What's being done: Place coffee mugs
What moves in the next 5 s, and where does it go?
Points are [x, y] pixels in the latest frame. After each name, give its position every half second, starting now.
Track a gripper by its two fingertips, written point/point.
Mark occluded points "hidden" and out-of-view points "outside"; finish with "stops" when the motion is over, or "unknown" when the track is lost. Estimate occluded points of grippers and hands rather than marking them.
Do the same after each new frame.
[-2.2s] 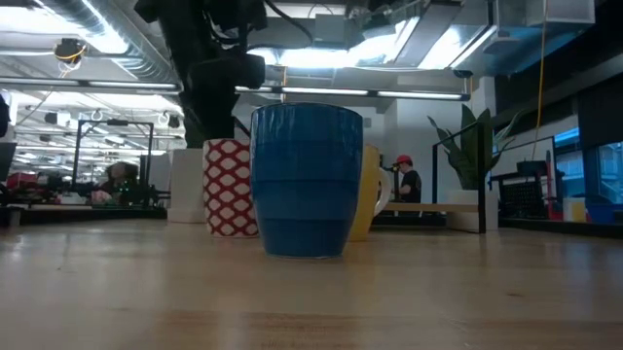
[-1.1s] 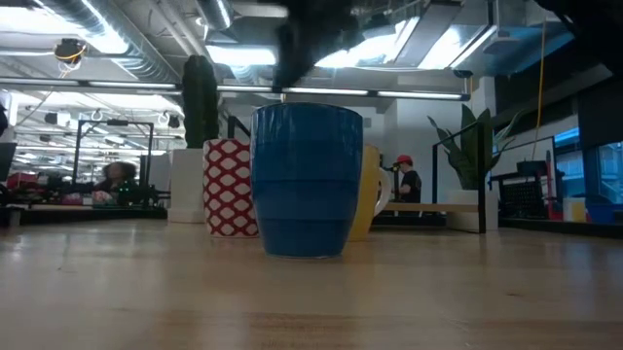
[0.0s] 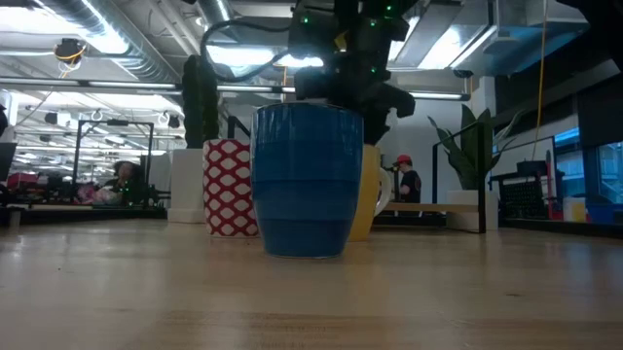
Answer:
yellow mug: [345, 193] [379, 179] [406, 166] [417, 167] [411, 175] stops
robot's right gripper: [343, 178]/[333, 177] [361, 164]/[361, 164] [399, 144]/[399, 144] [410, 162]/[410, 162] [406, 168]/[406, 168] [403, 168]/[402, 168] [405, 169]/[404, 169] [401, 161]/[400, 159] [410, 97]/[408, 102] outside/[544, 15] outside

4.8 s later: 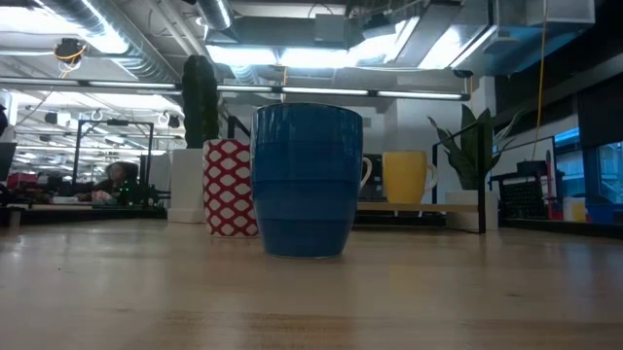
green patterned mug: hidden hidden hidden hidden hidden [524, 132] [427, 147] [372, 163] [364, 167] [359, 168] [354, 169]
robot's right gripper: outside outside outside outside outside [545, 117]/[545, 117] [397, 130]/[397, 130] [362, 148]/[362, 148] [353, 152]/[353, 152] [348, 152]/[348, 152] [347, 154]/[345, 154]

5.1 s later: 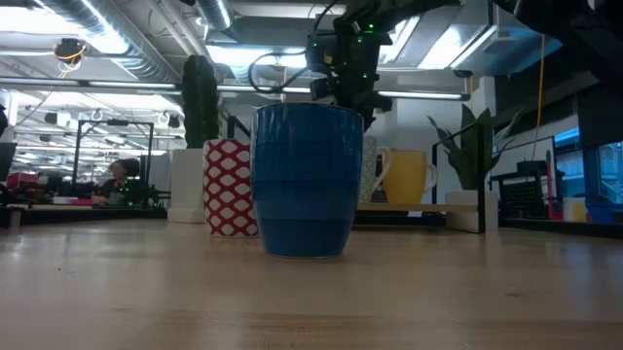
red and white patterned mug: [238, 189] [238, 189] [238, 189] [238, 189] [238, 189] [238, 189] [250, 188] [266, 170] [275, 159] [275, 163] [274, 165]
robot's right gripper: [347, 154]/[345, 154] [343, 153]/[338, 152] [329, 121]/[325, 120] [319, 63]/[309, 67] [259, 92]/[246, 91] [274, 140]/[258, 139] [282, 167]/[273, 166] [290, 142]/[289, 142] [284, 136]/[284, 136] [283, 141]/[283, 141] [283, 145]/[283, 145]

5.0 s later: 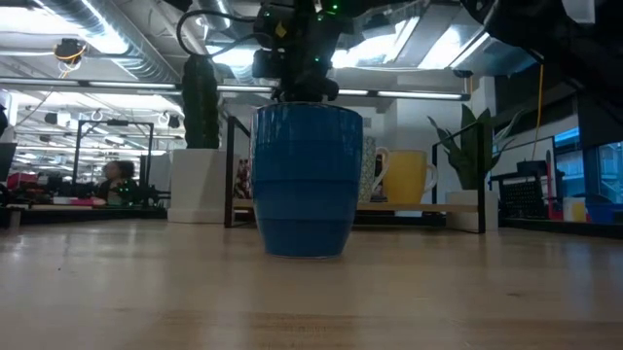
blue mug: [307, 179] [307, 179] [307, 179] [307, 179] [307, 179] [307, 179] [307, 179] [304, 178] [292, 176] [278, 181] [278, 181]
robot's right gripper: [283, 145]/[283, 145] [284, 151]/[283, 150] [282, 150]/[282, 150] [284, 147]/[281, 146] [283, 147]/[281, 145] [284, 117]/[282, 116] [308, 68]/[297, 73] [308, 131]/[296, 135] [304, 145]/[293, 148] [284, 121]/[274, 123] [278, 133]/[270, 133]

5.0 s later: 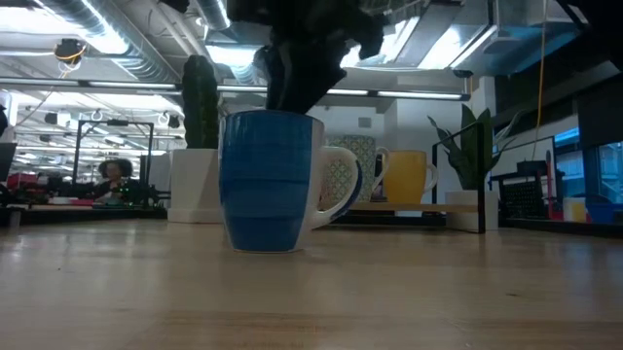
blue mug: [278, 181] [326, 163] [381, 132] [431, 131] [431, 147] [431, 164] [428, 171] stops
robot's left gripper: [187, 9]/[189, 5] [186, 9]/[189, 5] [186, 9]/[189, 5] [186, 10]/[189, 6] [184, 9]/[189, 7] [182, 13]/[187, 12] [181, 15]/[187, 14] [181, 15]/[187, 14] [183, 14]/[188, 13] [198, 0]/outside outside
robot's right gripper: [278, 133]/[270, 133] [273, 144]/[272, 144] [385, 96]/[385, 97] [398, 109]/[398, 109] [405, 144]/[405, 144] [411, 148]/[411, 148] [411, 148]/[407, 148] [413, 149]/[405, 149] [410, 135]/[401, 134] [416, 33]/[410, 33] [466, 33]/[462, 36]

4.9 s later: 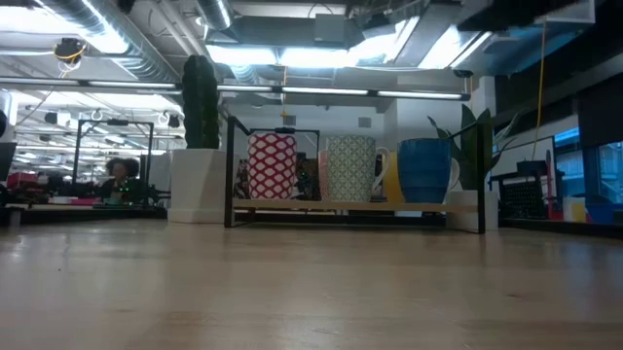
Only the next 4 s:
robot's left gripper: outside [143, 34]/[137, 18] [146, 80]/[141, 66] [140, 66]/[132, 51] [150, 130]/[147, 118] [154, 122]/[153, 109] stops
robot's right gripper: [460, 26]/[456, 28] [468, 72]/[463, 79] [470, 95]/[466, 100] [494, 25]/[489, 31] [483, 104]/[479, 105] stops

